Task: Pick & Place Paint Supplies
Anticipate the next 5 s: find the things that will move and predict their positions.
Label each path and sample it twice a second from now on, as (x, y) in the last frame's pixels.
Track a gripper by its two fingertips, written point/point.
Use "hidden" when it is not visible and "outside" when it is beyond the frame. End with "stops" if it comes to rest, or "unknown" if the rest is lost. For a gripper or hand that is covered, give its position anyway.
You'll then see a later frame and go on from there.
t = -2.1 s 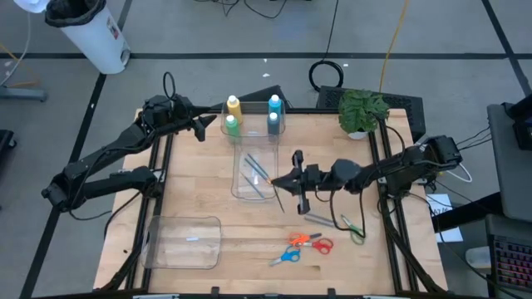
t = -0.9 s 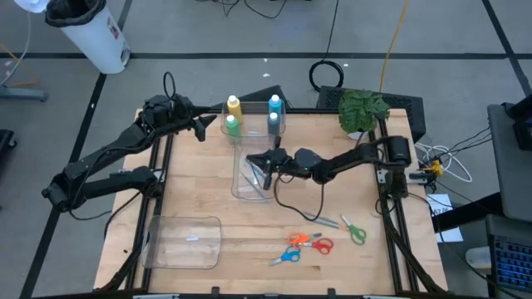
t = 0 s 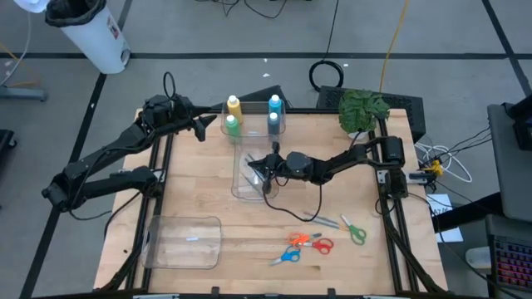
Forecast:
robot's right gripper: (248, 163)/(248, 163) (248, 163)/(248, 163) (249, 164)/(249, 164) (249, 164)/(249, 164) (248, 167)/(250, 160) (263, 183)/(263, 172) (294, 214)/(291, 203) (314, 225)/(311, 216) (327, 220)/(326, 212) (330, 225)/(329, 216) (327, 217)/(326, 209)

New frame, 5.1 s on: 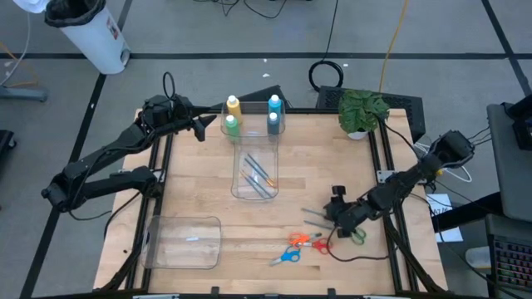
blue paintbrush: (324, 215) (322, 179) (320, 162) (318, 159) (318, 159) (318, 164) (318, 164) (318, 164) (318, 164) (318, 164) (309, 161)
robot's right gripper: (325, 214)/(324, 205) (315, 205)/(315, 196) (322, 177)/(324, 169) (319, 157)/(321, 150) (324, 168)/(325, 161) (337, 171)/(339, 164) (333, 170)/(334, 165) (332, 169)/(333, 165) (332, 167)/(332, 167) (332, 166)/(332, 166) (327, 160)/(327, 160)

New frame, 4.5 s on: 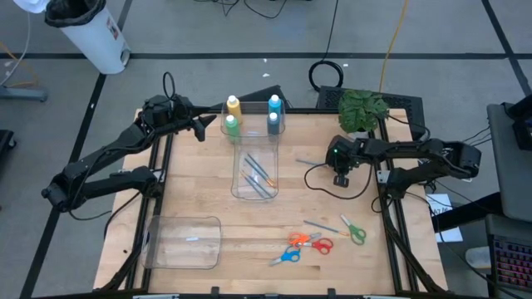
blue paintbrush: (318, 164) (309, 161) (304, 167) (304, 185) (304, 203) (318, 223) (331, 233) (331, 233) (330, 232) (324, 227) (318, 218)
robot's right gripper: (332, 166)/(332, 166) (327, 160)/(327, 160) (308, 169)/(308, 169) (303, 187)/(303, 187) (308, 204)/(308, 204) (320, 224)/(320, 224) (331, 233)/(331, 233) (331, 233)/(331, 233) (331, 232)/(331, 232) (325, 226)/(325, 226) (321, 221)/(321, 221)

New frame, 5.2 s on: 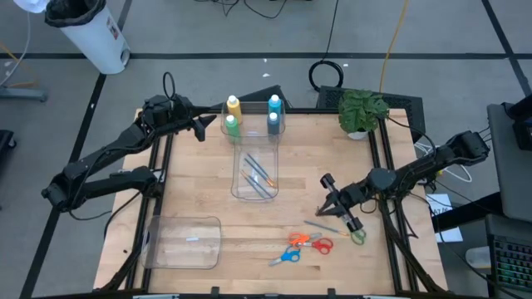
blue paintbrush: (317, 213) (322, 220) (327, 227) (332, 234) (339, 240) (339, 240) (329, 231) (311, 215) (279, 195) (261, 178) (258, 171)
robot's right gripper: (318, 215)/(318, 215) (310, 202)/(310, 202) (318, 221)/(318, 221) (331, 234)/(331, 234) (337, 239)/(337, 239) (337, 239)/(337, 239) (337, 239)/(337, 239) (313, 217)/(313, 217) (286, 201)/(286, 201) (266, 188)/(266, 188) (269, 181)/(270, 181)

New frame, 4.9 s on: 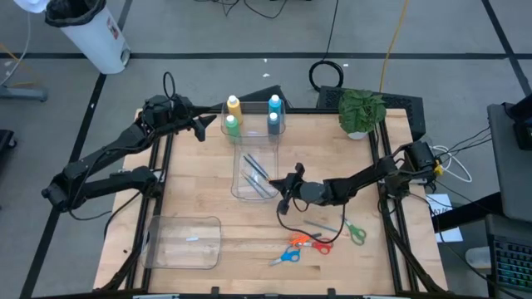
robot's right gripper: (269, 182)/(269, 182) (270, 180)/(272, 177) (270, 181)/(274, 174) (281, 182)/(284, 175) (302, 188)/(303, 181) (306, 190)/(308, 183) (304, 196)/(305, 188) (285, 224)/(283, 213) (298, 233)/(295, 221) (311, 233)/(310, 222) (314, 218)/(313, 212)

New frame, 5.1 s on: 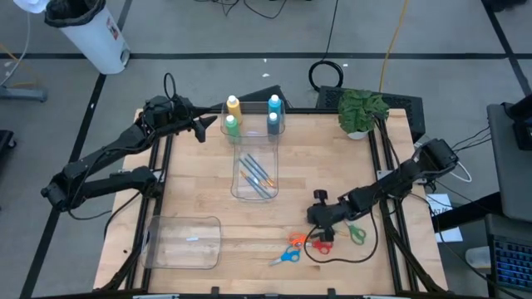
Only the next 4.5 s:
blue paintbrush: (327, 228) (323, 212) (320, 208) (320, 208) stops
green scissors: (354, 231) (351, 221) (361, 220) (353, 224) (356, 221) (358, 218) (361, 221) stops
robot's right gripper: (311, 216)/(310, 211) (300, 206)/(300, 206) (295, 209)/(294, 205) (320, 213)/(319, 205) (332, 213)/(332, 207) (329, 214)/(328, 208) (330, 208)/(330, 202) (335, 207)/(335, 203) (335, 206)/(335, 205) (329, 208)/(329, 208)

